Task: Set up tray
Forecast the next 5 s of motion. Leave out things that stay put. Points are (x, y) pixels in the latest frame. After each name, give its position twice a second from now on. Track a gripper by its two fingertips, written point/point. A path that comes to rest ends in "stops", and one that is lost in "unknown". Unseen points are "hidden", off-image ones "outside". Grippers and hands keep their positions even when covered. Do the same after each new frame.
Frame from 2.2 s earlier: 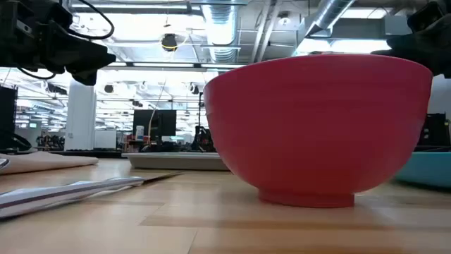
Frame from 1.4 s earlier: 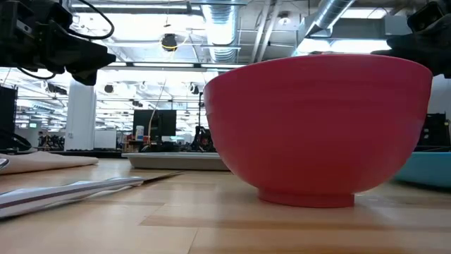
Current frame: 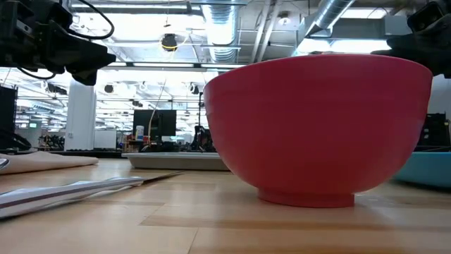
robot's right gripper: (390, 43)/(375, 53) (387, 45)/(373, 54) (377, 37)/(366, 49) (357, 19)/(354, 33) (329, 53)/(336, 55) (322, 111)/(329, 110) (326, 130)/(333, 128) (329, 139)/(330, 139) (316, 128)/(316, 128) (287, 121)/(288, 121) (283, 138)/(284, 138)

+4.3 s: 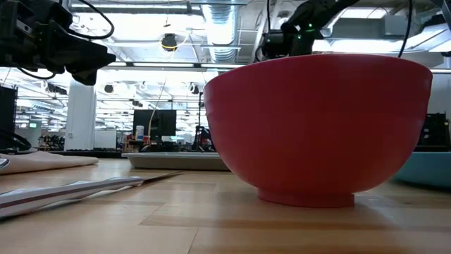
robot's right gripper: (286, 113)/(286, 113) (287, 137)/(287, 137) (285, 138)/(286, 138) (281, 125)/(288, 125) (310, 55)/(312, 62) (394, 12)/(385, 30) outside outside outside outside outside

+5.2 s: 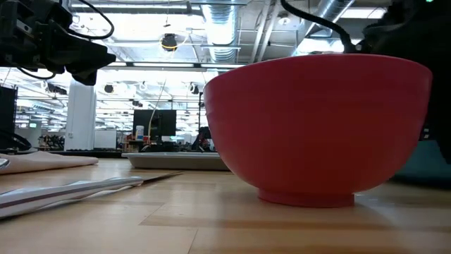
blue plate: (440, 159) (405, 136) (377, 117) hidden hidden hidden hidden hidden hidden hidden hidden
robot's right gripper: outside (397, 109)/(397, 109) (309, 98)/(309, 98) (258, 106)/(258, 106) (255, 108)/(255, 108) (256, 140)/(256, 140) (252, 142)/(257, 143) (253, 68)/(259, 76) (335, 46)/(336, 64) (348, 81)/(354, 95) (323, 112)/(331, 122)

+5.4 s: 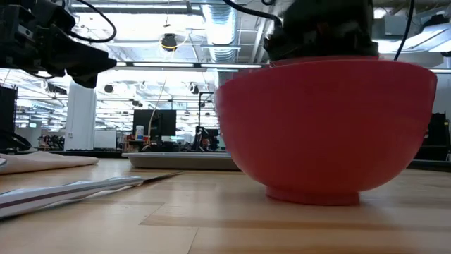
pink bowl: (325, 128) (305, 126) (286, 124) (272, 125) (282, 138) stops
robot's right gripper: (332, 134)/(336, 138) (329, 131)/(329, 131) (288, 97)/(288, 97) (293, 122)/(293, 122) (307, 134)/(307, 134) (301, 137)/(303, 137) (295, 120)/(303, 122) (275, 26)/(281, 36) outside/(286, 10) outside outside

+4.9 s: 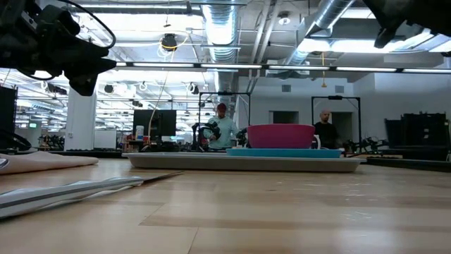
robot's left gripper: (116, 64)/(109, 55) (116, 64)/(109, 55) (116, 64)/(109, 56) (116, 64)/(109, 56) (116, 64)/(109, 56) (116, 64)/(109, 56) (112, 59)/(108, 44) (117, 52)/(115, 38) (92, 132)/(99, 131) (76, 157)/(86, 159) (87, 158)/(98, 159)
robot's right gripper: outside outside/(362, 10) (374, 37)/(362, 47) (367, 48)/(358, 56) (358, 74)/(351, 80) (357, 77)/(351, 85) stops

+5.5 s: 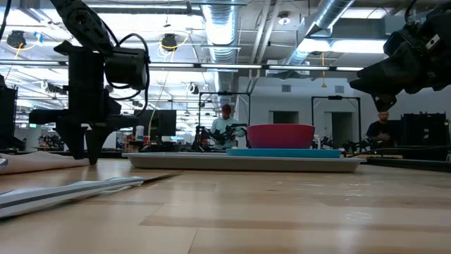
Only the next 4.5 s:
folded beige napkin: (39, 162) (41, 162) (56, 160) (113, 154) (144, 153) (170, 153) hidden hidden hidden hidden
robot's left gripper: (78, 166)/(89, 167) (87, 166)/(87, 166) (115, 147)/(115, 147) (159, 127)/(159, 127) (190, 129)/(190, 129) (206, 144)/(206, 144) (197, 147)/(197, 147) (197, 148)/(201, 146) (205, 126)/(213, 122) (164, 54)/(173, 46)

